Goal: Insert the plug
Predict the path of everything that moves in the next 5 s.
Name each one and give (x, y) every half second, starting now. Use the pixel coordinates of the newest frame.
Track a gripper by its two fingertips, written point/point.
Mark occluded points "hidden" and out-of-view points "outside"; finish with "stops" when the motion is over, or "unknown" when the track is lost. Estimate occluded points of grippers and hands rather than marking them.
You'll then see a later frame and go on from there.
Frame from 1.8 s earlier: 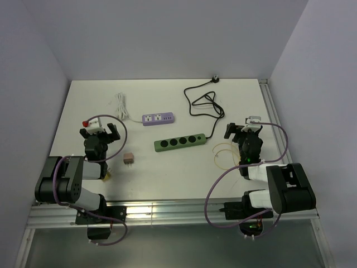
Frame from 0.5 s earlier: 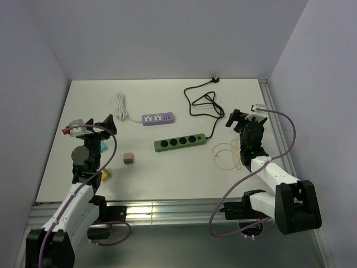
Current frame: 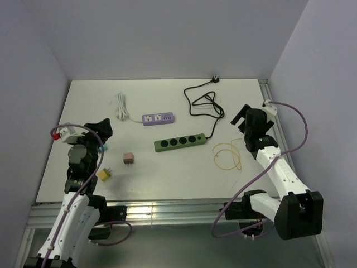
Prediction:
orange charger with yellow cable: hidden (254, 149) (254, 149) (254, 149) (254, 148) (245, 147) (220, 149) (195, 152) (181, 169) (174, 180) (169, 180)
robot's left gripper: (94, 129)/(106, 119) (122, 134)/(129, 123) (135, 137)/(140, 129) (138, 133)/(141, 126) (138, 130)/(140, 125) (137, 129)/(141, 126) (141, 135)/(144, 134) (143, 136)/(145, 143) (164, 152)/(159, 170) (175, 164)/(168, 184) (175, 171)/(167, 189)
robot's right gripper: (238, 117)/(254, 128) (251, 137)/(265, 151) (252, 136)/(264, 149) (248, 142)/(259, 153) (249, 144)/(258, 152) (246, 140)/(255, 147) (207, 136)/(217, 138) (186, 158)/(189, 154) (181, 179)/(178, 172) (175, 193)/(169, 186) (169, 191)/(164, 184)

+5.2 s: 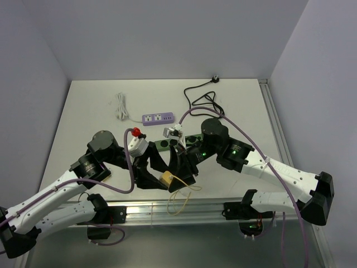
orange charger with yellow cable: (167, 179) (166, 177) (161, 162) (157, 153) (161, 154) (164, 158) (164, 160) (163, 162) (164, 164) (166, 163) (166, 163)
robot's left gripper: (173, 174)/(168, 188) (171, 176)/(168, 183) (163, 160)/(164, 166) (158, 148)/(160, 153) (165, 151)/(166, 156) (167, 155)/(168, 160) (168, 156)/(169, 162) (167, 159)/(168, 164) (167, 161)/(167, 166) (163, 155)/(164, 167) (165, 158)/(166, 168)
robot's right gripper: (169, 190)/(164, 182) (168, 187)/(165, 180) (175, 162)/(182, 153) (193, 150)/(199, 142) (173, 159)/(175, 153) (169, 153)/(171, 148) (167, 156)/(168, 150) (167, 162)/(167, 156) (167, 163)/(167, 158) (171, 161)/(171, 157) (171, 160)/(171, 155)

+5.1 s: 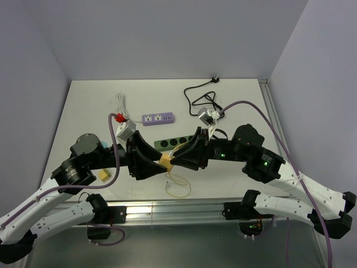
robot's left gripper: (165, 157)/(166, 168) (166, 162)/(166, 168) (167, 163)/(167, 168) (165, 163)/(165, 168) (163, 162)/(165, 167) (164, 168)/(164, 173) (163, 168)/(164, 173) (162, 169)/(162, 174) (144, 150)/(152, 165) (125, 137)/(141, 145) (119, 136)/(136, 138)
robot's right gripper: (171, 160)/(171, 155) (170, 159)/(171, 154) (170, 161)/(172, 152) (176, 168)/(178, 156) (176, 158)/(177, 139) (164, 168)/(164, 151) (165, 171)/(163, 157) (163, 170)/(162, 164) (175, 149)/(177, 144) (229, 67)/(237, 66) (180, 41)/(185, 37)

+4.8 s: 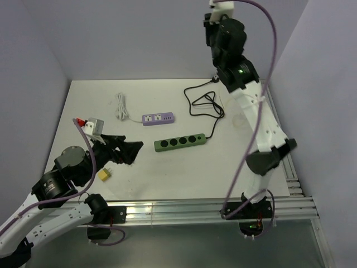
orange charger with yellow cable: hidden hidden hidden hidden hidden (150, 113) (146, 122) (143, 129) stops
purple power strip: (158, 119) (158, 119) (158, 119) (158, 120) (155, 124) (146, 133) (144, 135) stops
robot's left gripper: (125, 137)/(142, 142) (117, 138)/(134, 136) (129, 140)/(147, 133) (124, 141)/(142, 130) (121, 140)/(138, 129) (117, 141)/(134, 131) (113, 140)/(129, 129) stops
robot's right gripper: (211, 24)/(219, 23) (159, 80)/(163, 76) (161, 98)/(164, 94) (160, 108)/(163, 104) (162, 120)/(165, 116) (153, 124)/(157, 120) (144, 122)/(148, 118) (141, 132)/(144, 127) stops

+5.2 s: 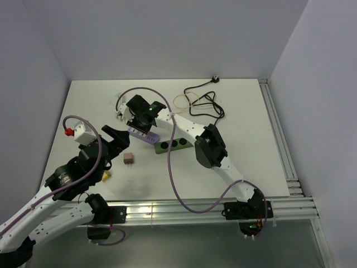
robot's left gripper: (111, 143)/(127, 132) (111, 143)/(127, 133) (112, 144)/(129, 133) (113, 146)/(129, 135) (112, 152)/(128, 139) (113, 156)/(129, 144) (117, 157)/(135, 146) (116, 156)/(133, 148) (121, 160)/(136, 154) stops
robot's right gripper: (143, 132)/(145, 128) (143, 133)/(146, 129) (147, 136)/(149, 132) (147, 136)/(150, 131) (148, 139)/(153, 131) (146, 135)/(153, 126) (153, 136)/(165, 126) (170, 126)/(185, 120) (168, 132)/(181, 126) stops

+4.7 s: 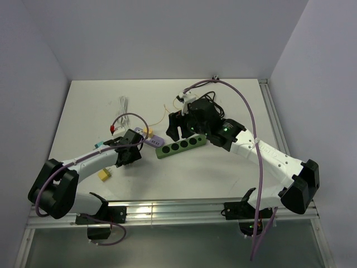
pink plug adapter: hidden hidden hidden (143, 146) (149, 151) (155, 155) (151, 143) hidden hidden hidden hidden
robot's left gripper: (122, 162)/(135, 157) (124, 161)/(134, 157) (127, 160)/(135, 157) (140, 150)/(147, 149) (153, 154)/(160, 158) (152, 155)/(159, 159) (137, 148)/(153, 153) (112, 148)/(127, 143) (110, 149)/(124, 143) (107, 149)/(120, 143) (106, 149)/(120, 143)
robot's right gripper: (167, 132)/(180, 125) (167, 132)/(180, 125) (166, 133)/(179, 127) (160, 141)/(170, 136) (158, 146)/(164, 144) (154, 157)/(158, 155) (150, 147)/(155, 145) (136, 123)/(140, 119) (127, 127)/(131, 123) (132, 127)/(136, 123) (136, 127)/(139, 123)

